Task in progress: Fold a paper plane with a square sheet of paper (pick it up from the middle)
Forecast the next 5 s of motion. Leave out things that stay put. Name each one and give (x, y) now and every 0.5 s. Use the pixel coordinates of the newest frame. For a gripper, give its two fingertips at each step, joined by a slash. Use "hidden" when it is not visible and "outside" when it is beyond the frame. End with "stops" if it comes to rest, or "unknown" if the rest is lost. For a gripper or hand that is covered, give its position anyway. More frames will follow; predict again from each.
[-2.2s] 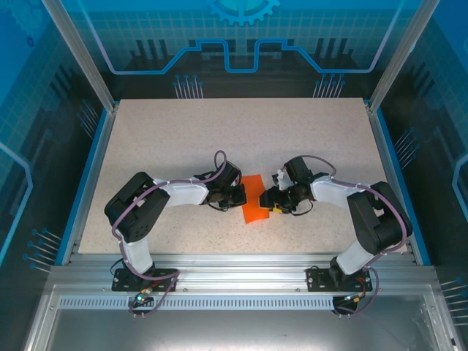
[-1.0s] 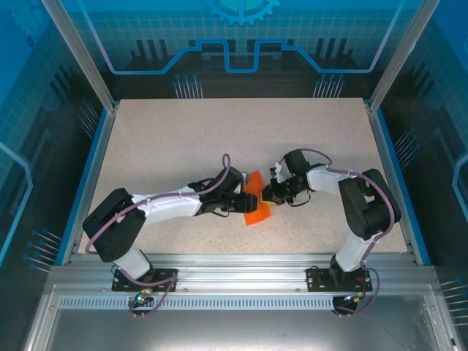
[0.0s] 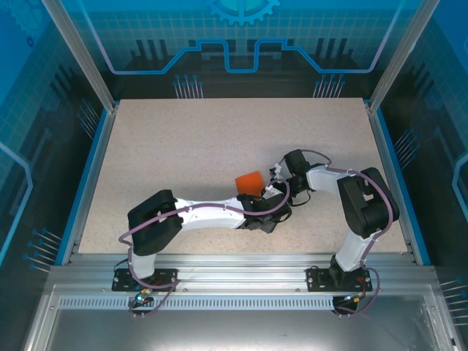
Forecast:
robot's left gripper: (256, 210)/(270, 220) (259, 211)/(264, 214) (256, 213)/(256, 213) (253, 210)/(253, 211) (253, 210)/(255, 211) (252, 209)/(255, 210) (252, 206)/(253, 207) (248, 201)/(249, 201) (247, 204)/(248, 204) (245, 206)/(247, 206) (244, 207)/(245, 207)
robot's right gripper: (260, 201)/(261, 202) (260, 200)/(261, 201) (260, 199)/(263, 201) (262, 189)/(265, 190) (253, 188)/(255, 189) stops

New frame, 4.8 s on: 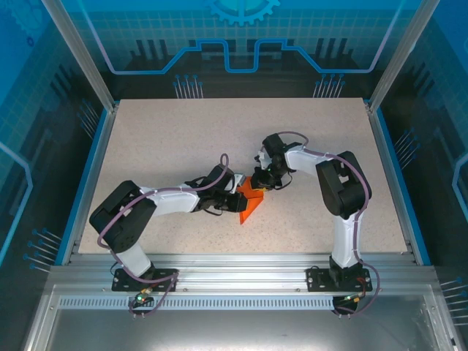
robot's right gripper: (253, 189)/(256, 190) (253, 190)/(256, 190) (253, 190)/(256, 190) (253, 190)/(256, 190) (252, 190)/(256, 190) (252, 190)/(255, 190) (260, 193)/(263, 194) (251, 198)/(253, 199) (252, 201)/(254, 202) (258, 195)/(260, 196) (260, 197)/(262, 198)

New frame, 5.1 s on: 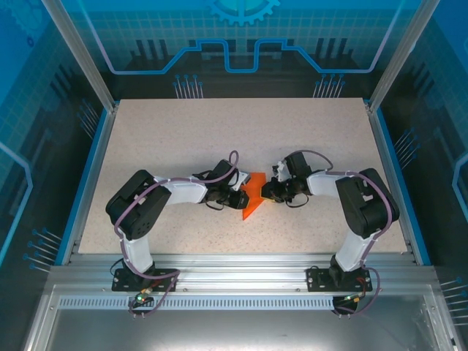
robot's right gripper: (261, 196)/(263, 197) (261, 195)/(264, 197) (253, 204)/(254, 204) (249, 207)/(250, 208) (246, 211)/(248, 211) (245, 212)/(247, 213) (242, 215)/(243, 216) (241, 216)/(242, 216) (240, 217)/(242, 218) (240, 218)/(242, 218) (252, 205)/(254, 205)

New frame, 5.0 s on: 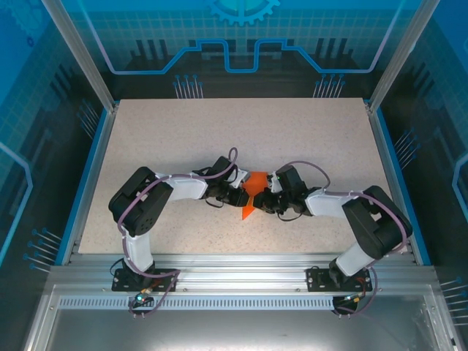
robot's right gripper: (252, 205)/(254, 205) (253, 206)/(254, 207) (256, 200)/(258, 201) (262, 190)/(263, 191) (263, 193)/(265, 194) (262, 192)/(264, 193) (262, 189)/(266, 190) (265, 191)/(271, 193) (263, 196)/(269, 199) (258, 194)/(264, 197) (253, 195)/(257, 196)

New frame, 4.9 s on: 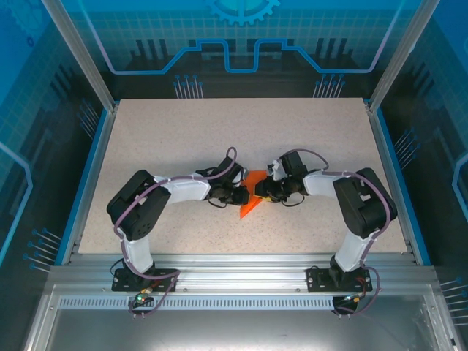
robot's left gripper: (243, 200)/(246, 200) (236, 204)/(243, 205) (238, 210)/(247, 212) (230, 208)/(242, 211) (221, 202)/(233, 203) (218, 203)/(231, 204) (213, 199)/(226, 200) (218, 204)/(229, 206) (227, 219)/(236, 222) (238, 217)/(248, 221) (241, 214)/(248, 216)
robot's right gripper: (254, 194)/(259, 196) (252, 194)/(253, 195) (248, 200)/(250, 201) (244, 194)/(250, 196) (244, 198)/(250, 199) (248, 198)/(248, 198) (244, 192)/(244, 192) (242, 206)/(242, 206) (242, 206)/(246, 208) (246, 203)/(247, 203) (248, 201)/(249, 202)

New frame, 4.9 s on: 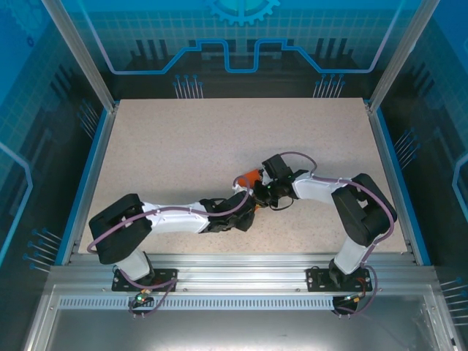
robot's left gripper: (240, 214)/(249, 217) (239, 216)/(243, 218) (237, 215)/(246, 219) (240, 214)/(250, 217) (238, 212)/(246, 215) (238, 211)/(245, 213) (238, 212)/(242, 213) stops

